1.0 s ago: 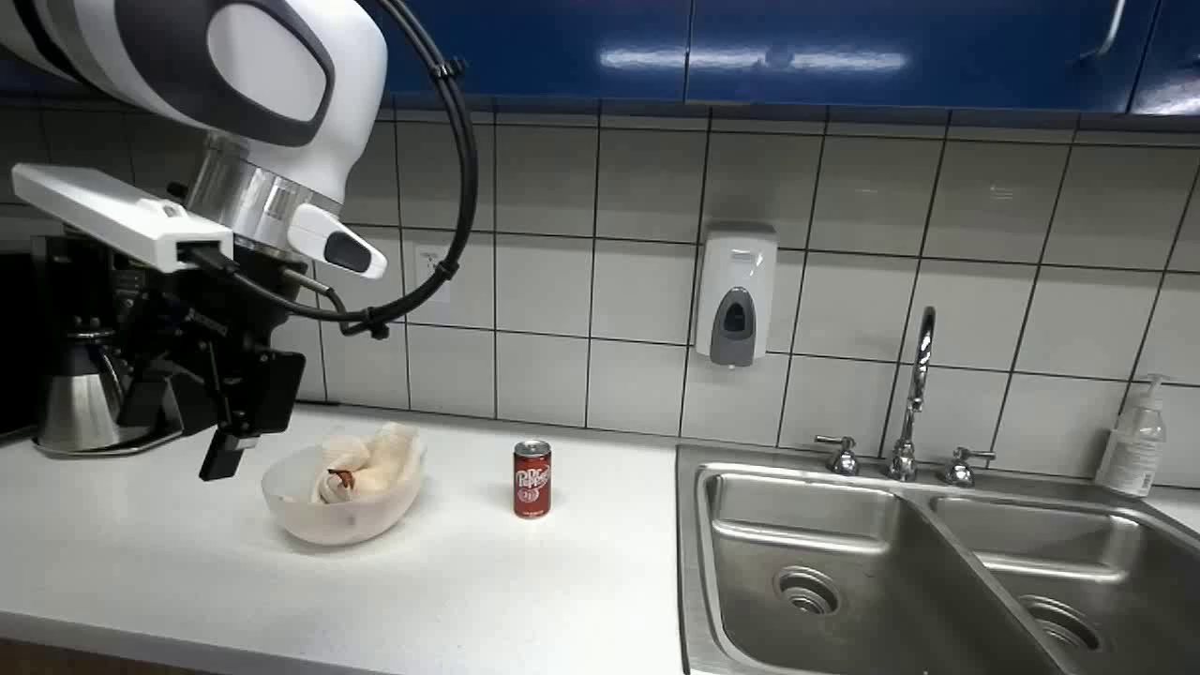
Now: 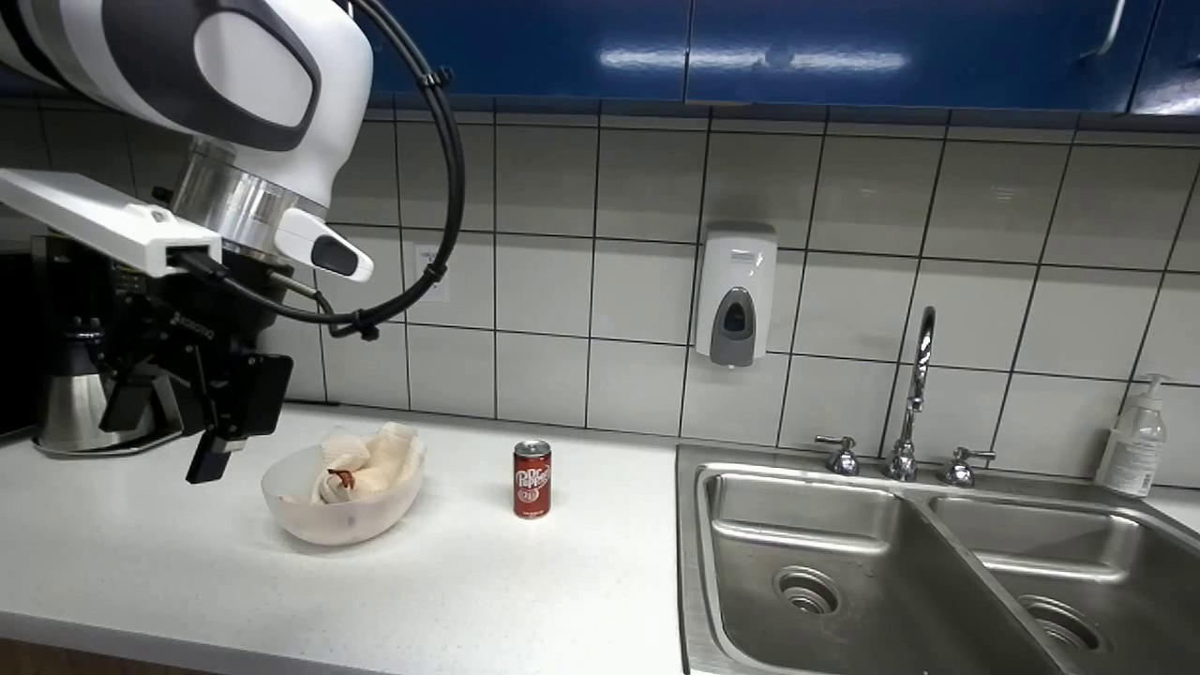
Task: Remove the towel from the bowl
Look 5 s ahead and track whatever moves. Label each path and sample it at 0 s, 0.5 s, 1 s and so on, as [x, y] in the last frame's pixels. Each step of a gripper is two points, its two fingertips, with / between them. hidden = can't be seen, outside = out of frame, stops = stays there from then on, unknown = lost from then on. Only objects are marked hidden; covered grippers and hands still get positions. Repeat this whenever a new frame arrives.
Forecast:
gripper: [207, 477]/[122, 432] [213, 476]/[122, 443] [267, 482]/[187, 455] [317, 497]/[246, 473] [352, 479]/[289, 458] [366, 473]/[305, 455] [369, 484]/[311, 467] [369, 498]/[312, 483] [366, 507]/[310, 492] [347, 507]/[322, 501] [342, 496]/[337, 495]

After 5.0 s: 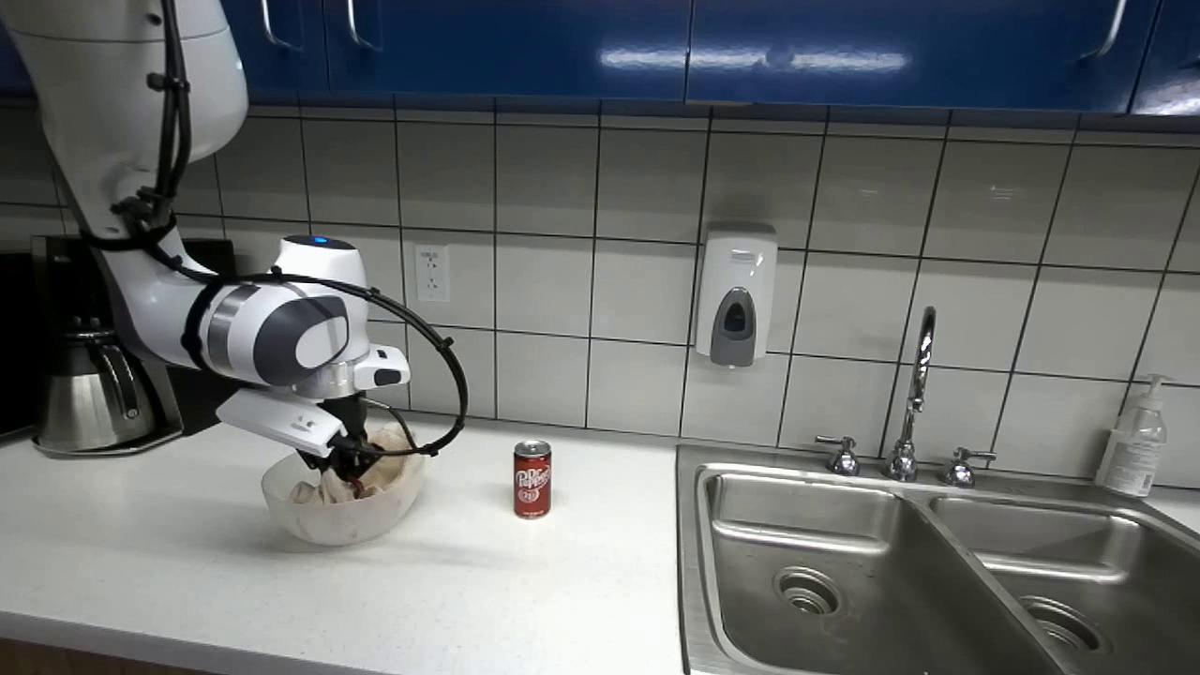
beige towel: [356, 482] [358, 471] [362, 443] [365, 416] [367, 394] [392, 409] [454, 479] [497, 527] [498, 568] [489, 607] [487, 612]
gripper: [342, 496]/[337, 495] [353, 459]/[348, 458] [344, 423]/[339, 421] [349, 370]/[343, 368] [349, 342]/[343, 340] [378, 369]/[371, 367] [439, 439]/[433, 436] [482, 484]/[477, 481] [501, 540]/[495, 536] [508, 556]/[472, 533] [486, 513]/[431, 485]

